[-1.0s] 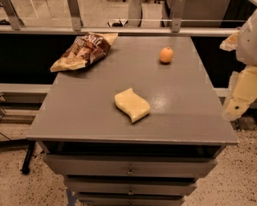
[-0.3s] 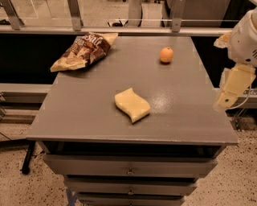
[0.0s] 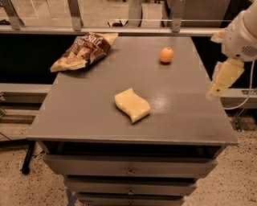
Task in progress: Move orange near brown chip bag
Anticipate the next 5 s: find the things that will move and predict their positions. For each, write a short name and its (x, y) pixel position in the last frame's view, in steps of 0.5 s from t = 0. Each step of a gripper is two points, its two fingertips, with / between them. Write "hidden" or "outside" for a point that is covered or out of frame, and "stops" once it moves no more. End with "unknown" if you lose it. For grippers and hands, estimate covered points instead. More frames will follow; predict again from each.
orange: (166, 55) (166, 55) (166, 55) (166, 55) (166, 55) (166, 55) (166, 55) (168, 53) (171, 48) (171, 39) (163, 38)
robot gripper: (209, 97)/(212, 39) (200, 77)/(212, 28) (191, 63)/(211, 24) (180, 61)/(202, 30) (171, 64)/(193, 38) (163, 65)/(186, 41) (157, 62)/(174, 46) (159, 58)/(165, 48) (163, 53)/(169, 43) (163, 44)/(169, 33) (156, 43)/(162, 32)

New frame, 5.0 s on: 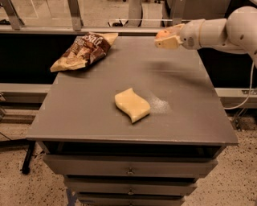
orange: (163, 38) (141, 38) (122, 44) (112, 52) (105, 57) (104, 57) (102, 56) (102, 61) (102, 68) (103, 64) (104, 64)
robot gripper: (156, 43)/(162, 32) (133, 42)/(139, 32) (114, 49)/(120, 39) (104, 57)/(111, 47) (98, 61)/(104, 51) (96, 60)/(102, 51) (95, 60)/(101, 51) (91, 67)/(108, 45) (96, 66)/(117, 41) (113, 58)/(138, 37) (130, 55)/(157, 35)

